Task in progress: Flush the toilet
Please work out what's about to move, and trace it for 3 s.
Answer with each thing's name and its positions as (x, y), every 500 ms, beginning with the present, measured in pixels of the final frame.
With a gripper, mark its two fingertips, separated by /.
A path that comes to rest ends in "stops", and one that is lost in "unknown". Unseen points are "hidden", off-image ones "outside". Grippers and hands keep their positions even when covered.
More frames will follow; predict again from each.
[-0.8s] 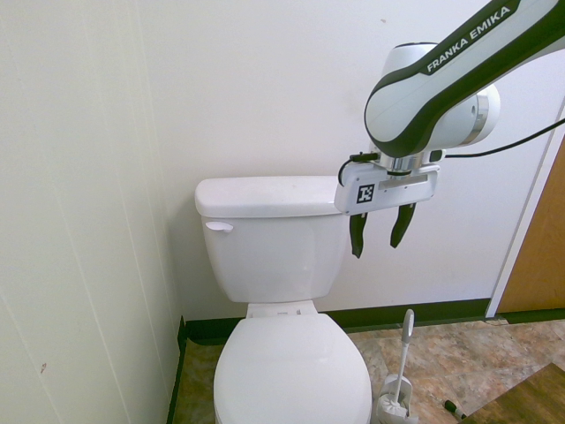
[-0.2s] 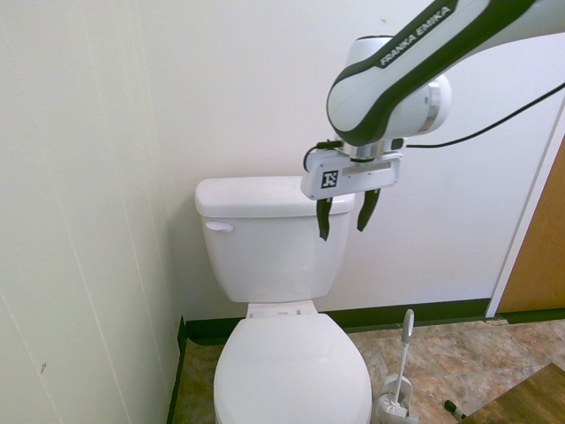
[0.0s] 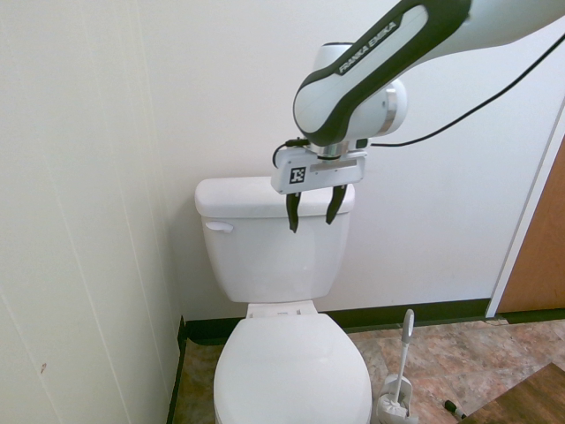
robot gripper: (294, 231)/(328, 223) (266, 227)/(298, 219) (233, 224)/(260, 216) (219, 225)/(235, 219) (216, 224)/(223, 221) (215, 225)/(217, 224) (214, 234)/(216, 233)

